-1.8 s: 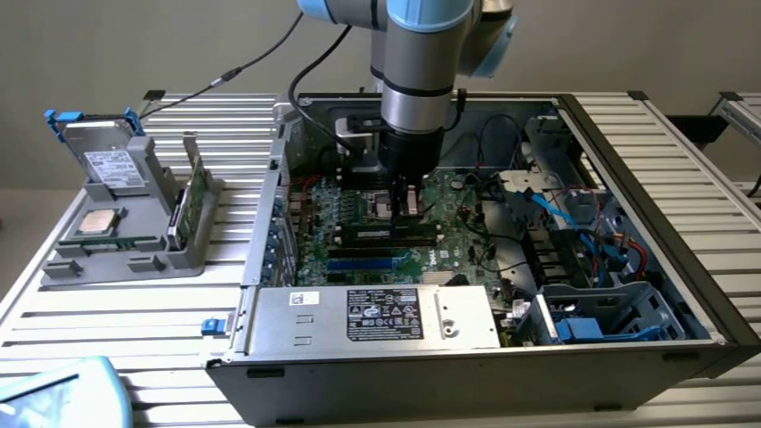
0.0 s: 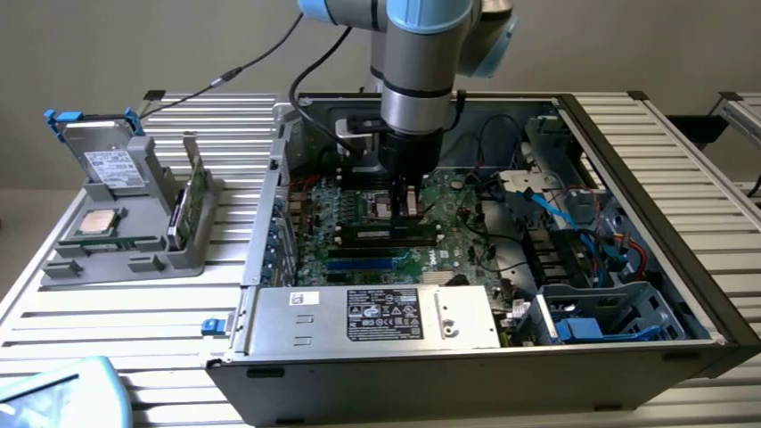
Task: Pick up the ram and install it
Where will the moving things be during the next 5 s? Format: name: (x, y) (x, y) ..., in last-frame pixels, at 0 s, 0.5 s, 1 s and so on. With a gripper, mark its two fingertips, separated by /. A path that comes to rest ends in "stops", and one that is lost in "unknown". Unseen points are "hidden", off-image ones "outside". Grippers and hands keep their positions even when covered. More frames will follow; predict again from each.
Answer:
gripper: (396, 233)/(397, 235) (396, 233)/(397, 235) (396, 233)/(397, 236) (395, 227)/(398, 241) (395, 220)/(399, 237) (396, 214)/(400, 231) (396, 217)/(399, 229) (398, 222)/(398, 224) (398, 223)/(398, 223) (398, 223)/(398, 223) (404, 223)/(404, 223)

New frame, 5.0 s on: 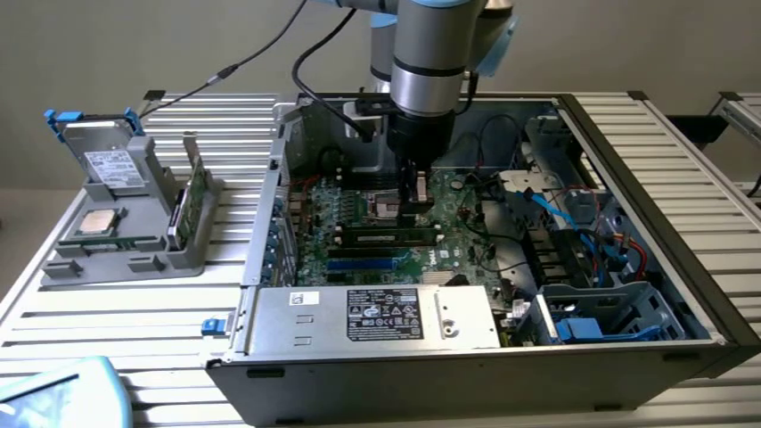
gripper: (404, 223)/(404, 223) (414, 223)/(414, 223) (414, 224)/(414, 224) (414, 227)/(414, 227) (413, 229)/(413, 229) (414, 226)/(414, 226) (410, 221)/(410, 221) (399, 222)/(399, 222) (388, 222)/(388, 222) (381, 223)/(381, 223) (380, 226)/(380, 226)

